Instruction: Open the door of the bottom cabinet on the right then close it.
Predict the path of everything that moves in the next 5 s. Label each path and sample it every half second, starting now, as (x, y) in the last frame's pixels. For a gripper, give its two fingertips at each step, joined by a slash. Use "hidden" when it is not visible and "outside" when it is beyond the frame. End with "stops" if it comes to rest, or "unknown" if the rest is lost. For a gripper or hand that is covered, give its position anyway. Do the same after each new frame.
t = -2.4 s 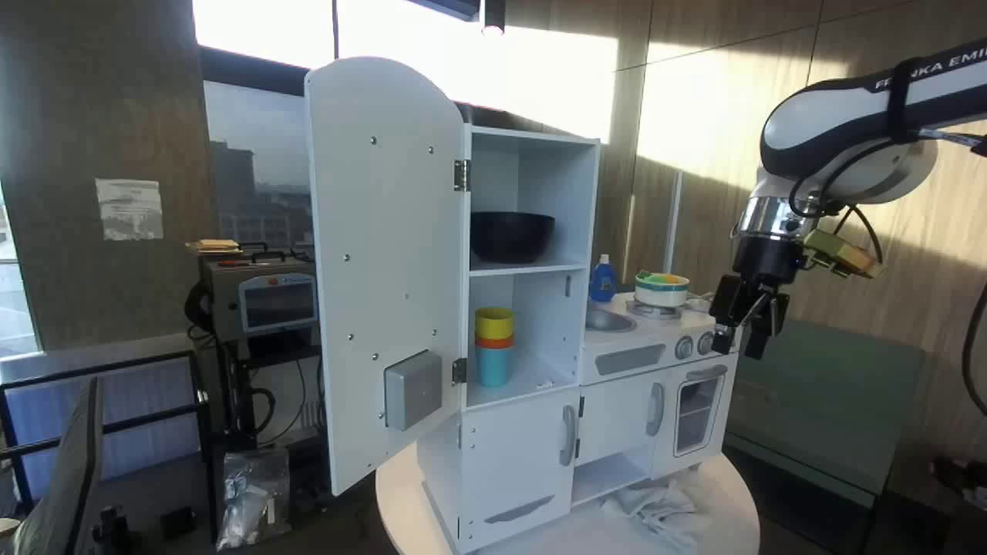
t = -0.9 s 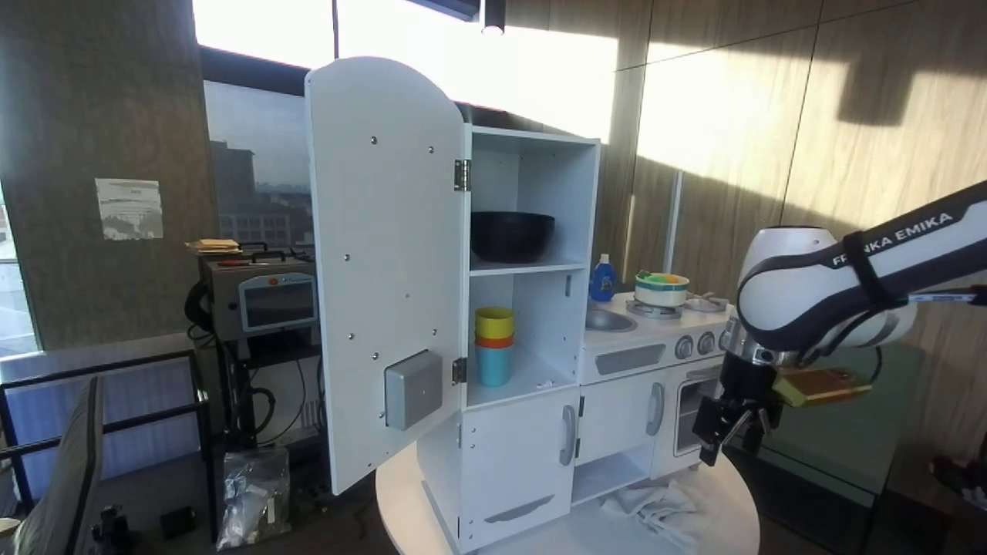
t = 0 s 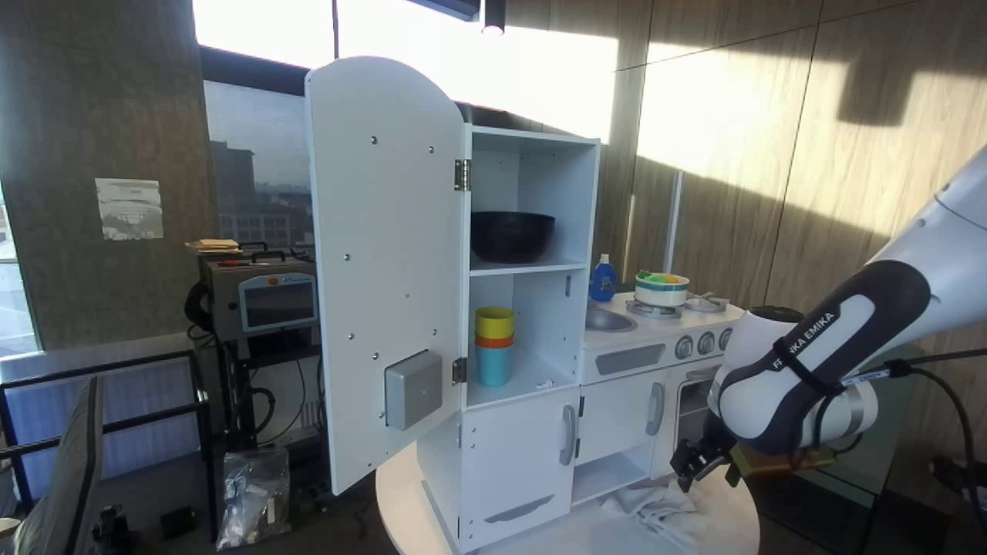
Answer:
gripper: (727, 482)/(684, 488) (715, 444)/(674, 445) (689, 435)/(650, 432) (669, 432)/(633, 432) (672, 417)/(639, 422) (663, 413)/(642, 418) (655, 416)/(650, 417) (659, 420)/(654, 422) (665, 426)/(660, 427) (676, 439)/(671, 440) (678, 440)/(672, 441)

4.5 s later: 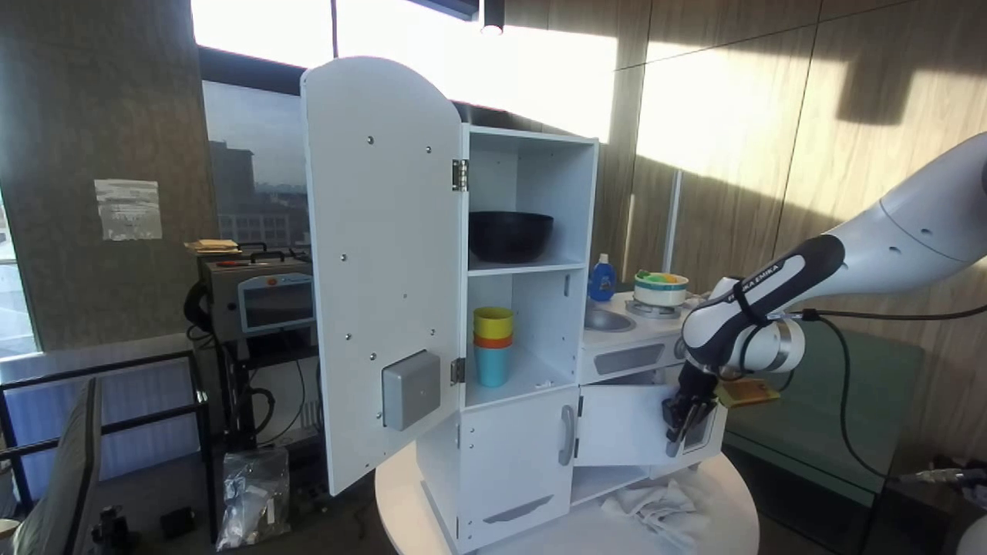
gripper: (676, 439)/(671, 440) (679, 441)/(673, 442) (708, 455)/(688, 459) (718, 420)/(695, 434) (717, 377)/(696, 394) (693, 373)/(672, 388) (687, 389)/(666, 401) (675, 390)/(653, 397) (682, 393)/(659, 400) (687, 388)/(662, 394) (702, 387)/(670, 388)

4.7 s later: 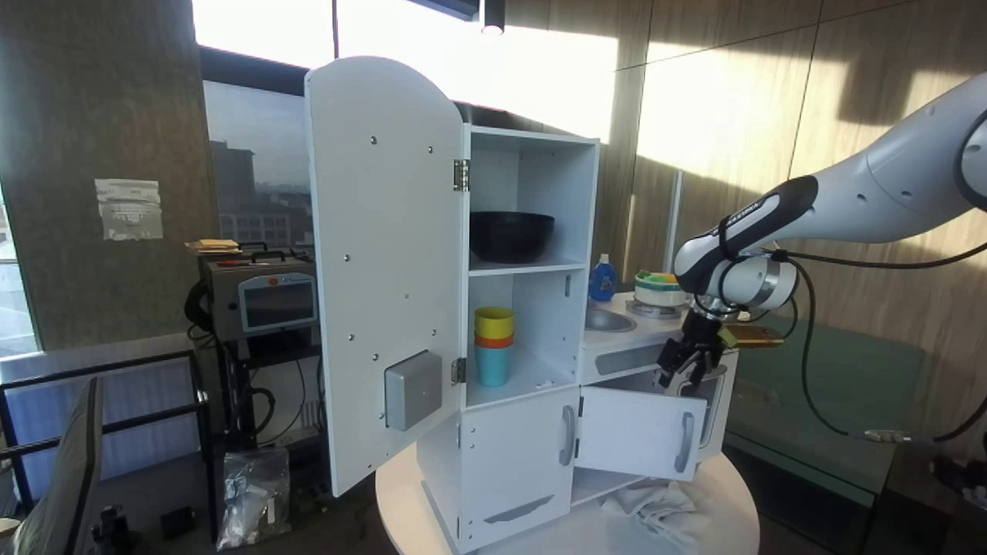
small white cabinet door with grey handle: (640, 432) (639, 441) (639, 451) (633, 458) (623, 464) (613, 470) (622, 468) stops
gripper: (693, 385)/(666, 387) (699, 405)/(666, 405) (683, 425)/(651, 422) (670, 428)/(638, 421) (638, 448)/(606, 443) (665, 443)/(636, 443) (695, 405)/(666, 407) (692, 379)/(666, 384) (684, 374)/(659, 378) (641, 369)/(618, 363) (619, 383)/(600, 370)

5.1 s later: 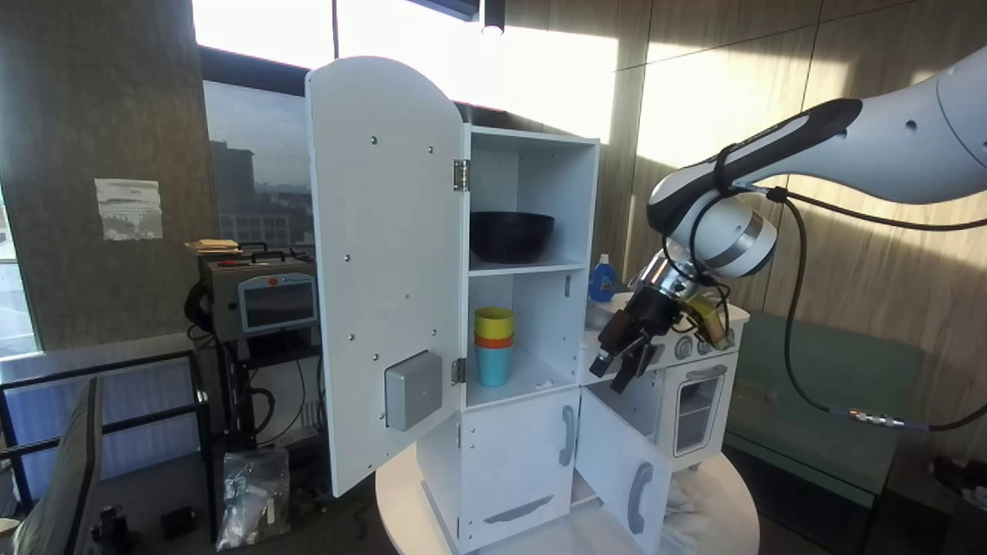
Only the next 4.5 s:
small white cabinet door with grey handle: (623, 467) (623, 467) (625, 466) (631, 462) (640, 450) (642, 438) (637, 430) (628, 423) (622, 418) (621, 416)
gripper: (617, 392)/(599, 378) (597, 459)/(579, 456) (619, 483)/(604, 496) (632, 478)/(619, 502) (660, 454)/(645, 481) (685, 442)/(661, 466) (683, 429)/(651, 444) (671, 418)/(637, 426) (659, 415)/(625, 421) (657, 413)/(622, 417)

